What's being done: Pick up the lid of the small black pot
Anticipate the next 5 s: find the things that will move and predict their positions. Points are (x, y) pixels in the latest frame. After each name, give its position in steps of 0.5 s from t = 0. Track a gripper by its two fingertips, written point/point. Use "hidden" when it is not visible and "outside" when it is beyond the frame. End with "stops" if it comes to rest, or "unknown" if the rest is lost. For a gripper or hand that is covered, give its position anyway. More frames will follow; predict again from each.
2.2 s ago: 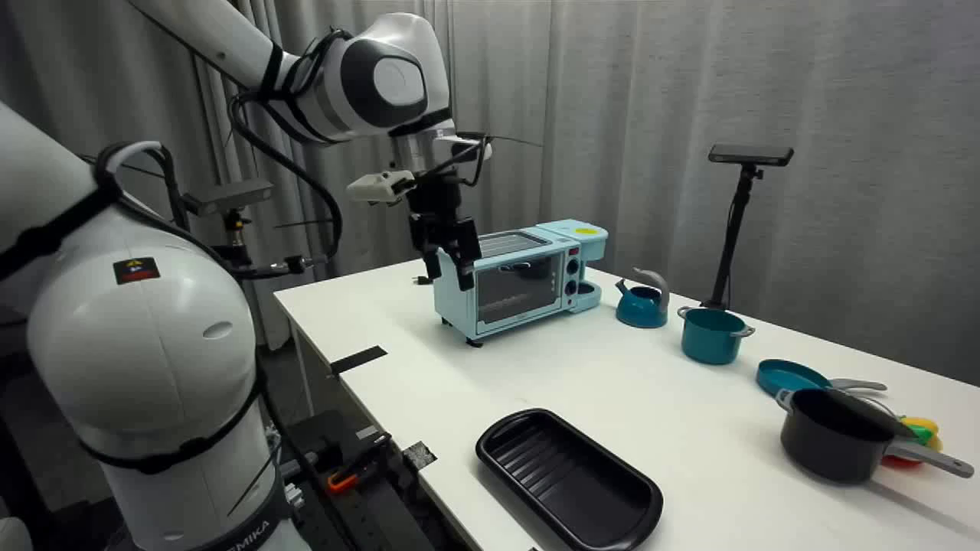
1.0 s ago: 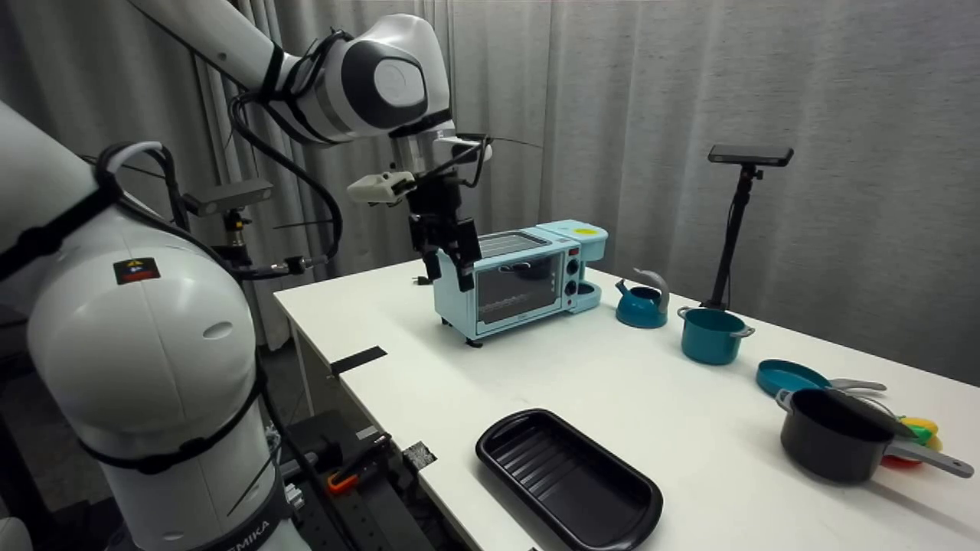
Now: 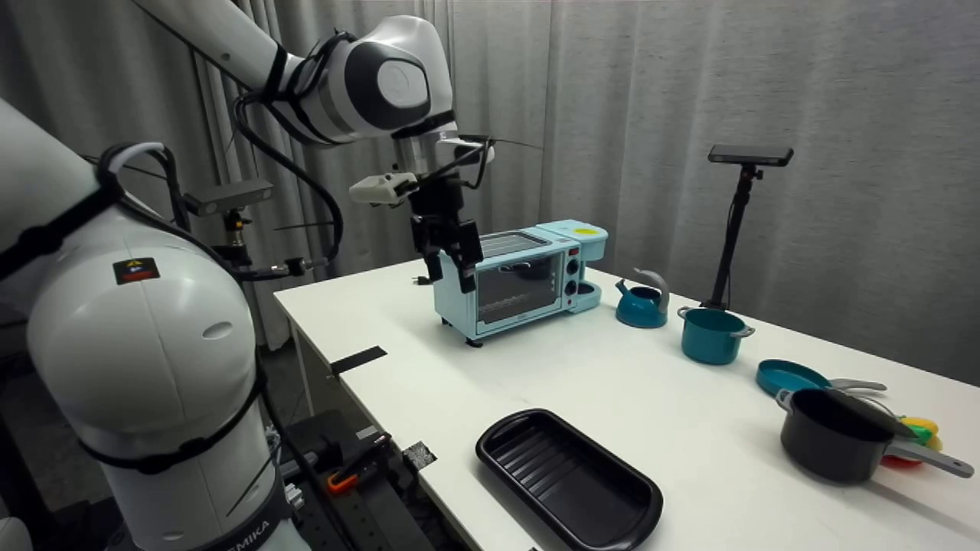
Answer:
gripper: (469, 289)/(439, 279) (496, 295)/(466, 283) (549, 305)/(517, 289) (622, 312)/(584, 294) (709, 314)/(660, 297) (694, 331)/(655, 313) (678, 332)/(644, 314) (681, 330)/(646, 313) (729, 319)/(690, 303) (774, 344)/(732, 325) (840, 362)/(791, 341)

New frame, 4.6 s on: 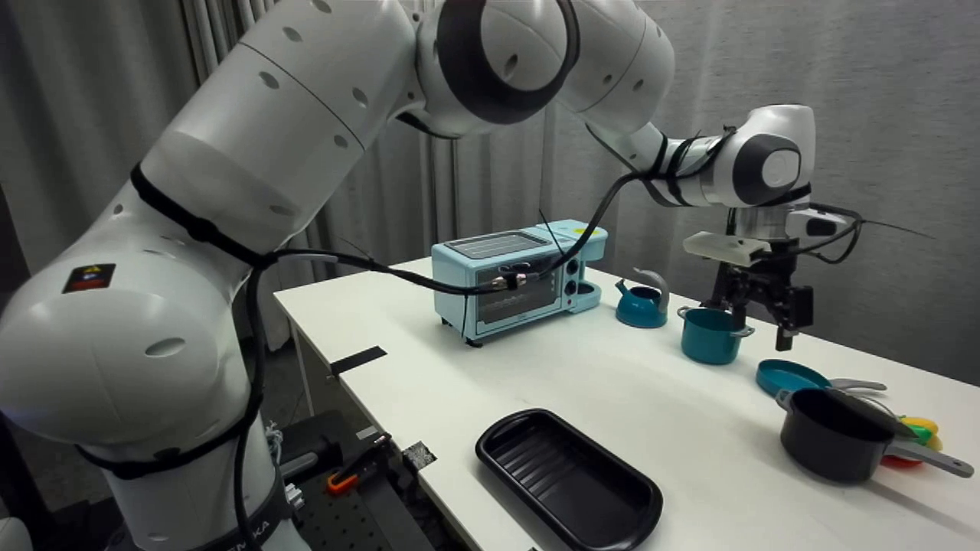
gripper: (784, 349)/(742, 330) (851, 366)/(801, 344) (889, 390)/(839, 364) (878, 405)/(835, 378) (875, 403)/(833, 376) (876, 407)/(837, 379) (869, 399)/(852, 388) (856, 388)/(856, 388) (852, 384)/(851, 384) (844, 378)/(844, 378) (881, 344)/(880, 344)

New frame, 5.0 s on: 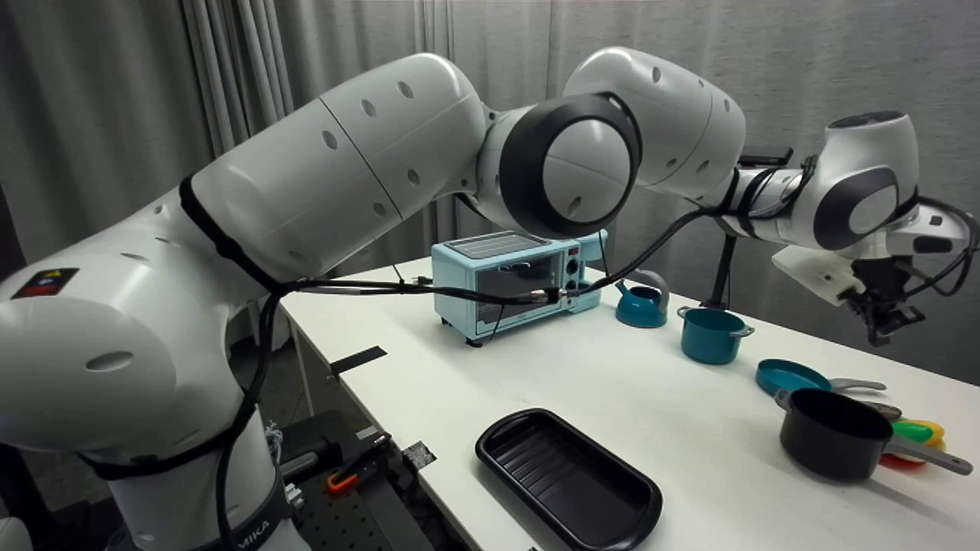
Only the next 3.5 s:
gripper: (881, 344)/(880, 344) (901, 325)/(900, 325) (908, 334)/(877, 322) (949, 299)/(879, 278) stops

